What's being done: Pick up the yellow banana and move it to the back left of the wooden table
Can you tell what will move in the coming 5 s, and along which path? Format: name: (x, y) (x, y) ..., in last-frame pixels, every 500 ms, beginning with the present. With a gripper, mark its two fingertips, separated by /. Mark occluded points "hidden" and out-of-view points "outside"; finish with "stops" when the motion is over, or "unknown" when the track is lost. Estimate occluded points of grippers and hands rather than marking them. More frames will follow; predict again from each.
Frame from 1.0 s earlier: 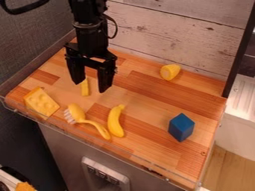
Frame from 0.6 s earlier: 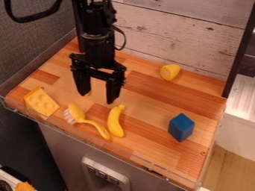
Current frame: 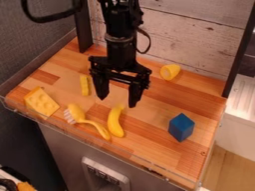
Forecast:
yellow banana: (115, 121) (118, 123) (119, 124) (121, 127) (121, 116) (116, 78) (98, 41) (83, 21) (78, 19) (74, 26) (69, 37)
black robot gripper: (102, 98)/(132, 106) (106, 116)/(133, 125) (108, 124)/(129, 132) (113, 129)/(127, 134) (112, 118)/(127, 123) (105, 80)/(121, 85) (87, 43)/(102, 47) (74, 23)/(86, 26) (69, 22)/(81, 25) (65, 28)/(77, 31) (59, 38)/(72, 41)

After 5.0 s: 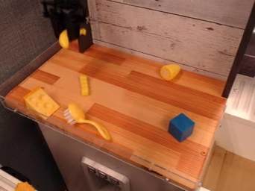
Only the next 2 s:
yellow banana: (69, 37) (72, 61) (65, 68) (65, 71) (65, 71)
black robot gripper: (59, 38)/(72, 41) (63, 61)/(75, 65) (56, 69)/(68, 72) (55, 71)/(67, 75) (55, 71)/(67, 75)

